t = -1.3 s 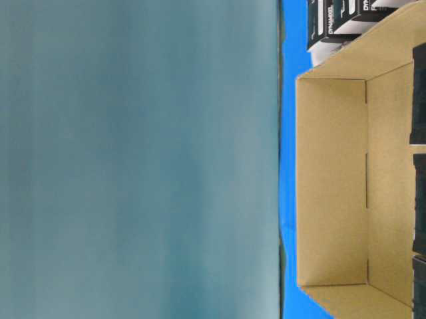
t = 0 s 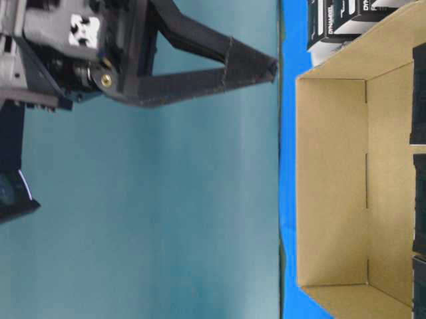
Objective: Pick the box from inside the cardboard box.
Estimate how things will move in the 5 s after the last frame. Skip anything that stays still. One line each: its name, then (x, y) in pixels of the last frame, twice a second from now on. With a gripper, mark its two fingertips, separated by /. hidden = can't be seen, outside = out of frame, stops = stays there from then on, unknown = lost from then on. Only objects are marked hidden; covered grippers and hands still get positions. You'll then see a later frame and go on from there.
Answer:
black and white Dynamixel box: (422, 94) (422, 94) (422, 94) (422, 94) (422, 94) (422, 94) (420, 97) (413, 102) (407, 105) (404, 103) (404, 103)
robot's right gripper: (311, 65)/(311, 66) (364, 94)/(364, 94) (391, 97)/(386, 100) (413, 102)/(363, 116) outside/(408, 111) outside outside outside/(407, 112) outside/(396, 115) (418, 111)/(370, 124) outside/(381, 130)

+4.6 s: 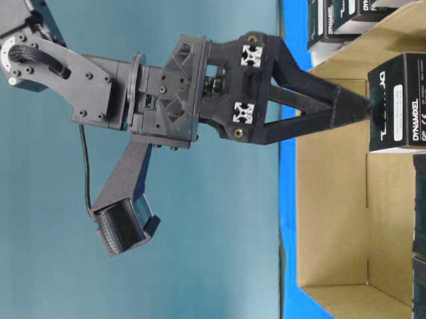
black and white Dynamixel box: (404, 103) (404, 103) (404, 103) (404, 103) (400, 109) (397, 115) (292, 67) (228, 37) hidden hidden hidden
robot's right gripper: (420, 110)/(371, 124) outside/(382, 131) outside/(409, 124) outside outside outside (308, 94)/(294, 112) outside outside outside outside

